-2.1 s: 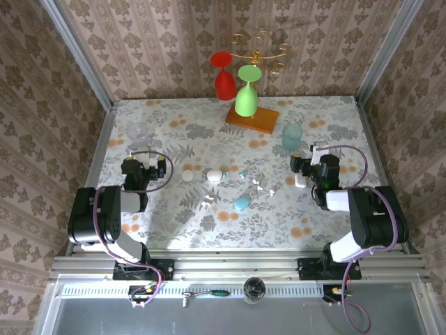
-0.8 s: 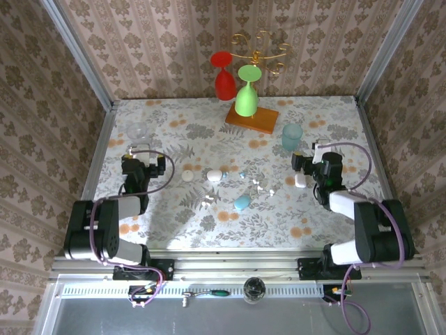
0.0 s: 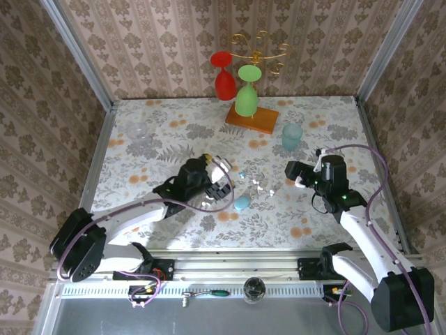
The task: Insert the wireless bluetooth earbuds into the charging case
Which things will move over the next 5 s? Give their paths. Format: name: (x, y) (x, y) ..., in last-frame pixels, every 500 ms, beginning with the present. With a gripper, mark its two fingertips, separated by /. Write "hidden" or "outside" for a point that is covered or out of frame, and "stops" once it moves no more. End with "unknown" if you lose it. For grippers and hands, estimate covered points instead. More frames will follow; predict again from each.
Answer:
light blue charging case: (242, 203) (242, 203) (242, 203) (243, 200) (243, 195) (247, 191) (249, 188) (252, 178) (254, 165) (253, 162) (253, 160)
robot's left gripper: (214, 160)/(231, 180) (233, 183)/(246, 203) (237, 189)/(248, 207) (239, 196)/(244, 204) (244, 189)/(247, 198) (247, 188)/(250, 197) (248, 185)/(251, 195) (238, 163)/(249, 183) (241, 155)/(251, 175) (252, 151)/(257, 168) (255, 157)/(258, 166)
robot's right gripper: (290, 165)/(311, 171) (283, 173)/(303, 181) (283, 174)/(302, 182) (283, 174)/(302, 182) (263, 185)/(275, 194) (251, 185)/(257, 192) (250, 187)/(252, 189) (257, 173)/(259, 176) (260, 159)/(260, 162) (258, 157)/(257, 161) (257, 157)/(256, 160)

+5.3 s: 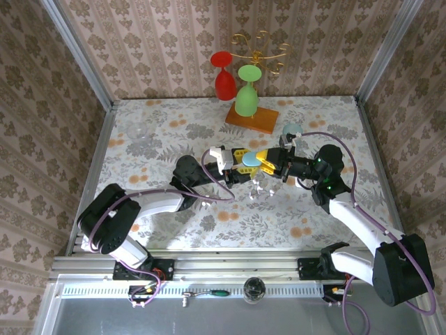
light blue charging case: (252, 159) (252, 159) (253, 160) (251, 160) (247, 161) (245, 163) (244, 163) (237, 162) (228, 162) (220, 162) (211, 162)
robot's left gripper: (255, 156)/(258, 167) (255, 156)/(258, 167) (255, 157)/(258, 167) (250, 158)/(252, 167) (248, 162)/(250, 171) (248, 162)/(250, 171) (248, 165)/(249, 174) (242, 167)/(244, 175) (227, 163)/(229, 172) (214, 163)/(217, 171) (212, 163)/(216, 172)
robot's right gripper: (257, 157)/(256, 160) (257, 157)/(256, 160) (257, 154)/(256, 161) (265, 144)/(271, 151) (248, 170)/(263, 152) (248, 166)/(265, 148) (248, 153)/(268, 138) (259, 145)/(278, 136) (253, 158)/(266, 163) (240, 166)/(250, 170) (235, 166)/(244, 170)

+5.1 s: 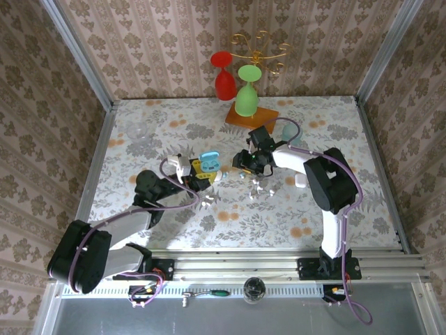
light blue charging case: (210, 162) (208, 161) (206, 159) (202, 158) (187, 157) (185, 157) (185, 157) (185, 157) (194, 156) (202, 155) (214, 157)
robot's left gripper: (212, 164)/(216, 172) (209, 161)/(212, 169) (208, 162)/(212, 169) (204, 161)/(208, 168) (190, 159)/(195, 166) (187, 159)/(193, 166) (187, 159)/(193, 166) (187, 159)/(193, 166) (188, 160)/(193, 166) (203, 157)/(207, 165) (221, 157)/(224, 165)
robot's right gripper: (234, 165)/(243, 169) (238, 170)/(248, 173) (236, 170)/(244, 172) (237, 169)/(248, 171) (236, 167)/(245, 165) (239, 172)/(246, 169) (239, 172)/(246, 169) (239, 173)/(245, 171) (241, 174)/(245, 172) (255, 166)/(260, 165) (253, 163)/(257, 163)

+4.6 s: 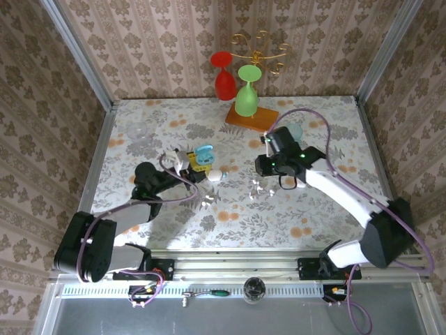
light blue charging case: (204, 155) (216, 158) (228, 161) (229, 161) (229, 161) (227, 160) (225, 160) (215, 161) (212, 160) stops
light blue earbud: hidden hidden (231, 164) (231, 164) (230, 164) (230, 163) (229, 163) (219, 164) (215, 163) stops
robot's left gripper: (206, 157)/(210, 165) (224, 158)/(227, 166) (231, 163)/(233, 172) (232, 164)/(234, 173) (232, 163)/(233, 172) (232, 163)/(233, 172) (230, 162)/(232, 171) (218, 161)/(220, 171) (214, 161)/(217, 170) stops
robot's right gripper: (258, 166)/(262, 165) (249, 164)/(253, 164) (231, 162)/(234, 161) (230, 162)/(233, 161) (231, 162)/(234, 161) (230, 161)/(235, 160) (240, 158)/(249, 154) (249, 162)/(258, 165) (218, 164)/(228, 165) (216, 169)/(225, 168) (222, 179)/(229, 179)

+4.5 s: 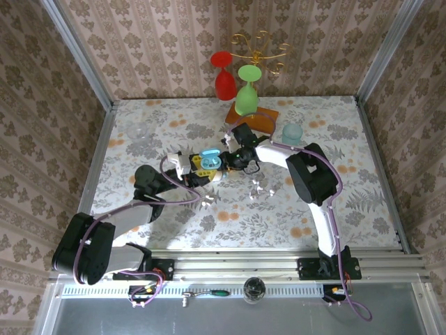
light blue charging case: (210, 159) (210, 159) (210, 159) (210, 159) (211, 159) (211, 159) (215, 158) (223, 153) (231, 149) (237, 150) (238, 152)
light blue earbud: (214, 162) (214, 162) (214, 162) (214, 162) (214, 162) (215, 162) (218, 160) (227, 155) (233, 151) hidden hidden
robot's left gripper: (213, 160)/(216, 169) (213, 160)/(216, 169) (213, 160)/(216, 169) (213, 160)/(216, 169) (213, 160)/(216, 169) (214, 160)/(216, 169) (214, 160)/(217, 168) (221, 156)/(226, 164) (232, 149)/(237, 156) (238, 152)/(243, 160) (239, 152)/(244, 160)
robot's right gripper: (216, 168)/(225, 168) (222, 179)/(229, 179) (224, 175)/(232, 175) (226, 176)/(232, 176) (226, 177)/(231, 177) (226, 178)/(231, 178) (228, 180)/(231, 180) (250, 163)/(253, 163) (254, 154)/(257, 153) (237, 151)/(241, 151) (235, 150)/(238, 149)

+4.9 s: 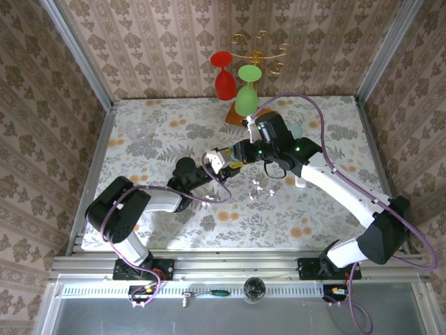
light blue charging case: (238, 151) (237, 153) (237, 154) (237, 157) (236, 154) (239, 155) (245, 159) (251, 163) (249, 164) (245, 155) (245, 156)
robot's left gripper: (239, 152)/(244, 160) (238, 152)/(243, 159) (238, 151)/(243, 159) (237, 156)/(242, 164) (235, 153)/(240, 161) (239, 151)/(244, 159) (240, 150)/(245, 160) (218, 150)/(233, 172) (209, 158)/(224, 179) (204, 156)/(217, 178) (208, 161)/(213, 181)
robot's right gripper: (235, 150)/(238, 149) (233, 151)/(238, 151) (235, 148)/(244, 145) (234, 141)/(244, 138) (243, 145)/(258, 145) (237, 151)/(243, 157) (239, 149)/(240, 152) (253, 155)/(256, 157) (250, 159)/(254, 162) (243, 148)/(252, 153) (245, 150)/(260, 155)

